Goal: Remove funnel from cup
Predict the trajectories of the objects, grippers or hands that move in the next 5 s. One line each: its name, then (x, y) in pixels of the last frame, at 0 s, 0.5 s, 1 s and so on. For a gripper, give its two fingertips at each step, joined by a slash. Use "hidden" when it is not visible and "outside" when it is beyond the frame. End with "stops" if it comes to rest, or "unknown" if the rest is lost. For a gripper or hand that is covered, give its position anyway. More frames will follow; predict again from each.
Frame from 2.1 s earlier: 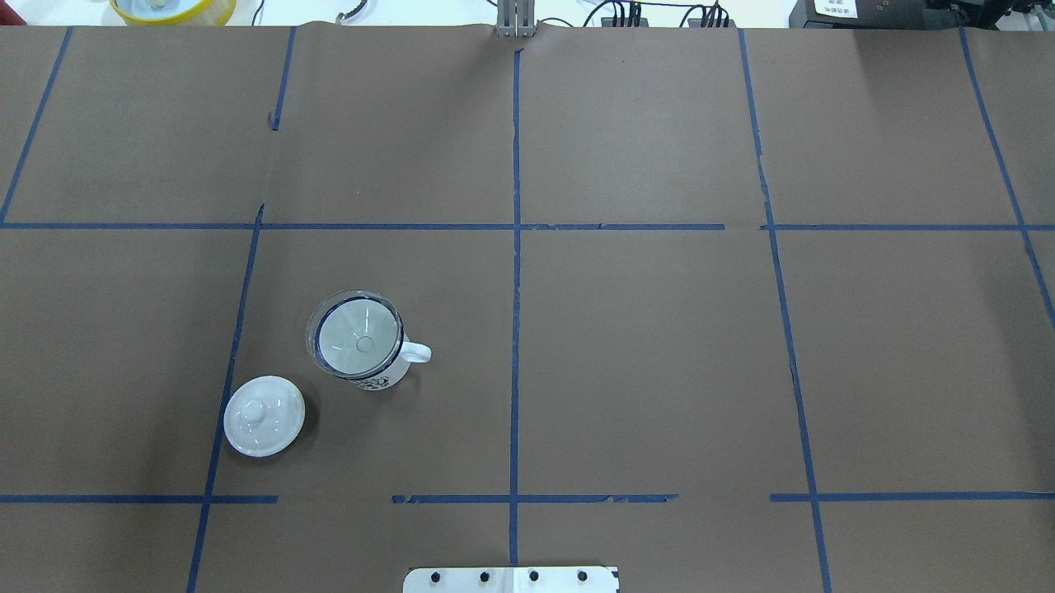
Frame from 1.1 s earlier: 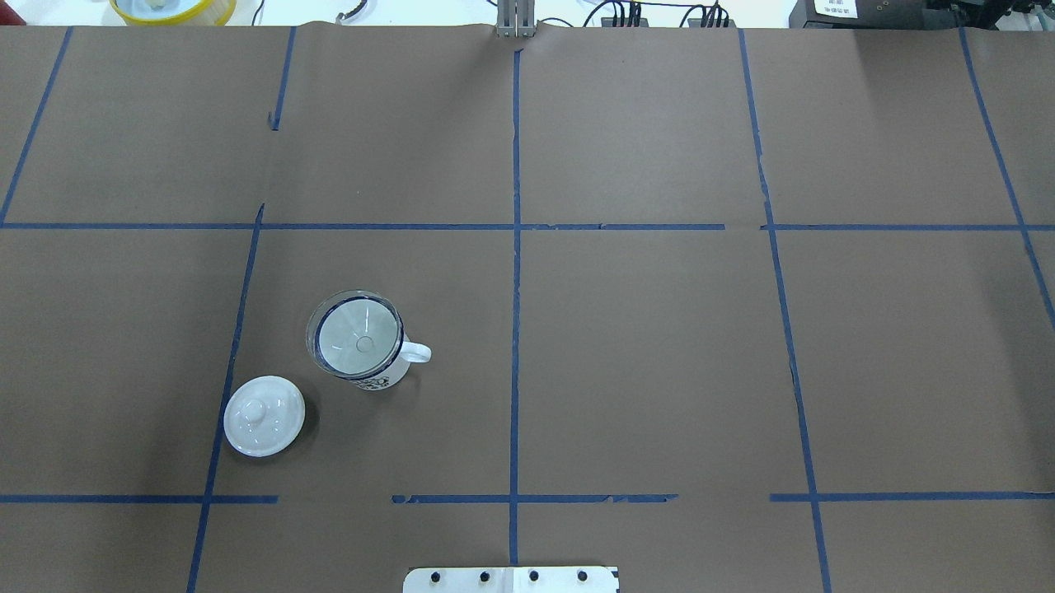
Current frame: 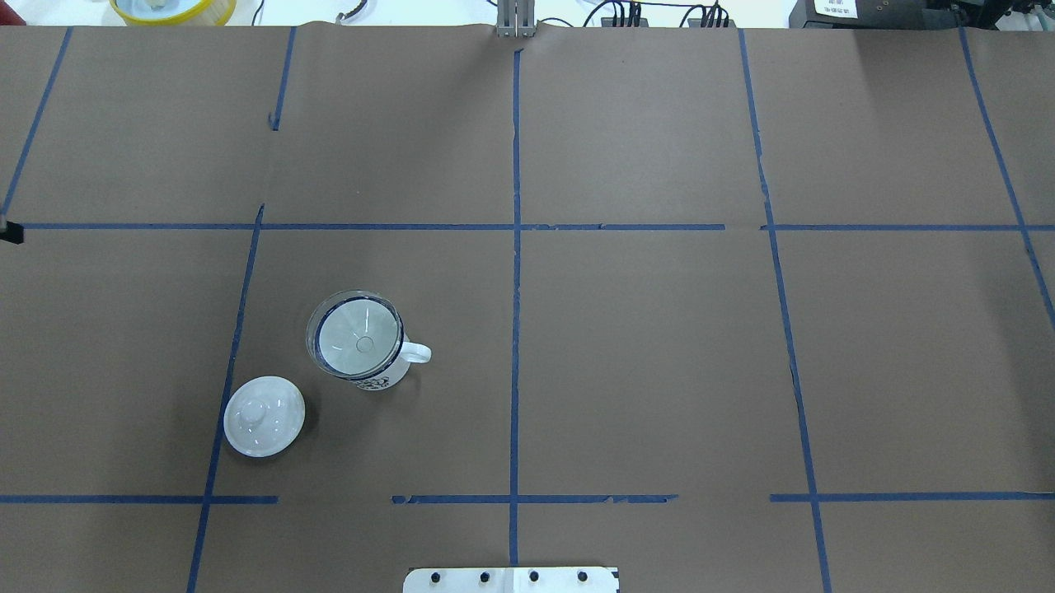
clear glass funnel: (356, 336) (356, 336) (356, 336) (356, 336) (356, 336) (356, 336) (350, 326) (329, 296) (312, 233) (307, 144) (326, 135)
black robot gripper: outside outside (348, 280)/(348, 244) (347, 301)/(350, 266) (356, 327)/(361, 294) (370, 328)/(371, 299) (365, 299)/(365, 287) (345, 260)/(345, 249) (326, 199)/(325, 188) (311, 114)/(307, 104) (322, 112)/(320, 101)

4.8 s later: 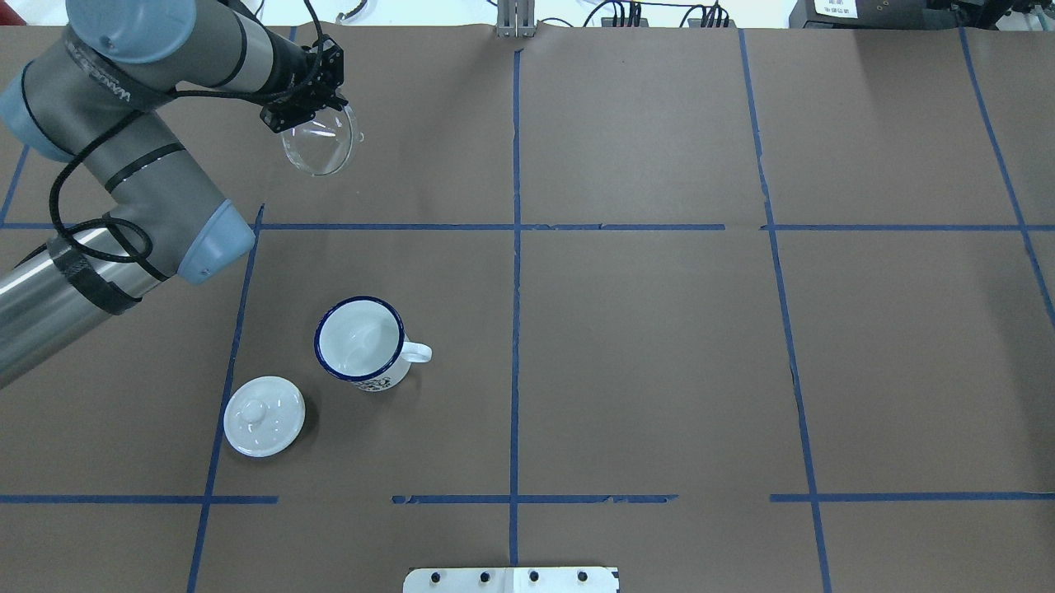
clear glass funnel: (321, 140) (333, 128) (342, 133) stops
white round lid: (264, 415) (264, 415) (264, 415) (264, 415) (264, 415) (264, 415) (266, 414) (264, 410) (234, 394) (283, 364) (351, 346)
black robot gripper: (321, 114)/(316, 104) (323, 109)/(326, 98) (318, 122)/(334, 109) (306, 164)/(332, 147) (279, 280)/(303, 257) (251, 397)/(275, 367) (248, 420)/(269, 396) (246, 416)/(264, 399) (216, 402)/(234, 383) (267, 372)/(286, 353) (336, 351)/(355, 332)

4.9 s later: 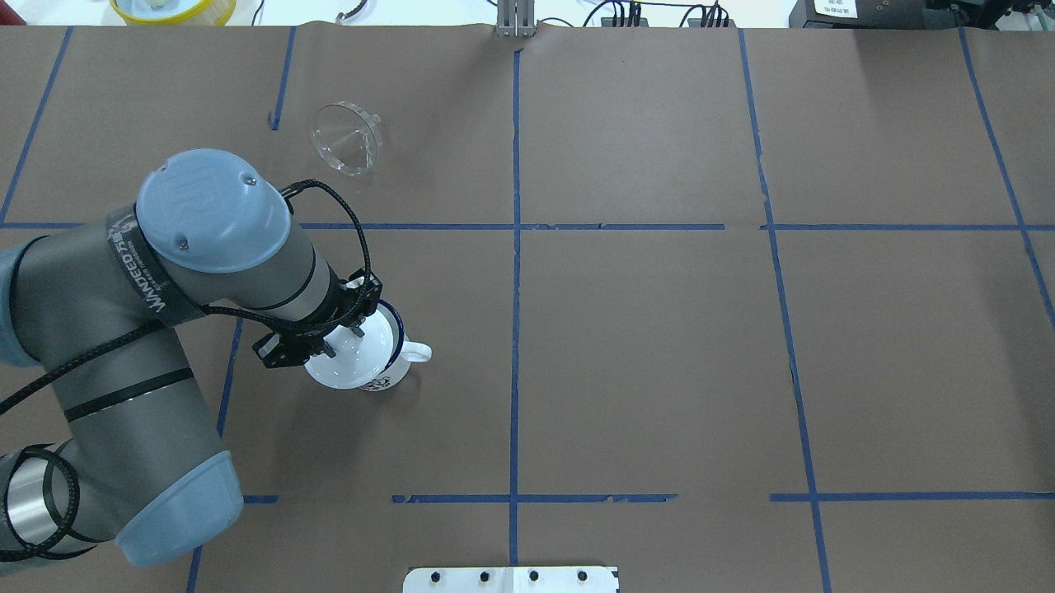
black robot gripper: (335, 351)/(354, 333) (343, 348)/(363, 330) (345, 348)/(365, 330) (345, 348)/(364, 331) (333, 354)/(375, 321) (275, 310)/(347, 268) (96, 204)/(183, 190) outside outside outside outside

